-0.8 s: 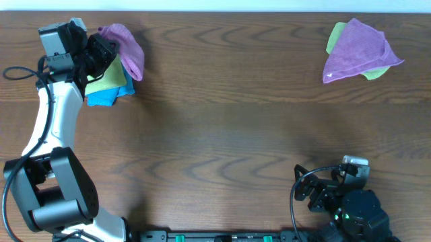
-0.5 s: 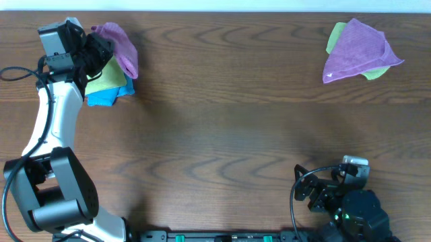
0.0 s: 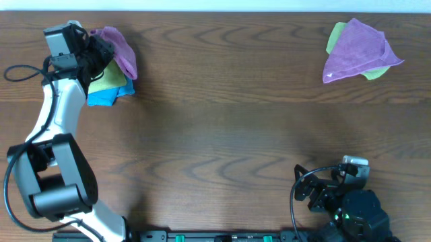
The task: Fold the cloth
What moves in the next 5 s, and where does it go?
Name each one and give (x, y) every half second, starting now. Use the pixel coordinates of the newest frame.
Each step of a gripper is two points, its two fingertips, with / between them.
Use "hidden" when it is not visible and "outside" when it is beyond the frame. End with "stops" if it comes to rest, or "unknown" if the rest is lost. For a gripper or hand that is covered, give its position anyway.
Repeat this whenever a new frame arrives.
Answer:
folded purple cloth: (117, 50) (115, 51) (110, 56) (105, 61) (97, 66) stops
robot's left gripper: (111, 46)/(111, 45) (107, 47)/(107, 47) (90, 61)/(91, 61) (88, 68)/(88, 68) (77, 79)/(81, 74) (73, 92)/(88, 68) (86, 73)/(100, 50) (88, 53)/(105, 35) (83, 90)/(122, 88) (91, 137)/(130, 138) (110, 156)/(145, 160)

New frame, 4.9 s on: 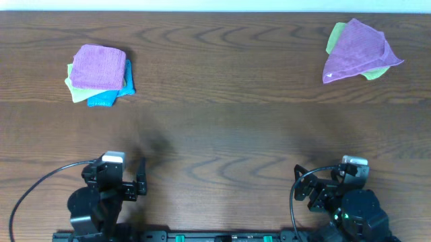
robot's left gripper: (107, 155)/(143, 158) (118, 170)/(150, 174) (116, 171)/(149, 175) (110, 172)/(144, 174) stops
robot's right gripper: (297, 167)/(330, 171) (297, 167)/(330, 171) (297, 167)/(330, 171) (297, 167)/(330, 171) (297, 167)/(330, 171) (296, 166)/(330, 170) (306, 157)/(345, 154) (299, 161)/(335, 155) (305, 164)/(341, 160) (307, 164)/(343, 165) (308, 164)/(344, 165)

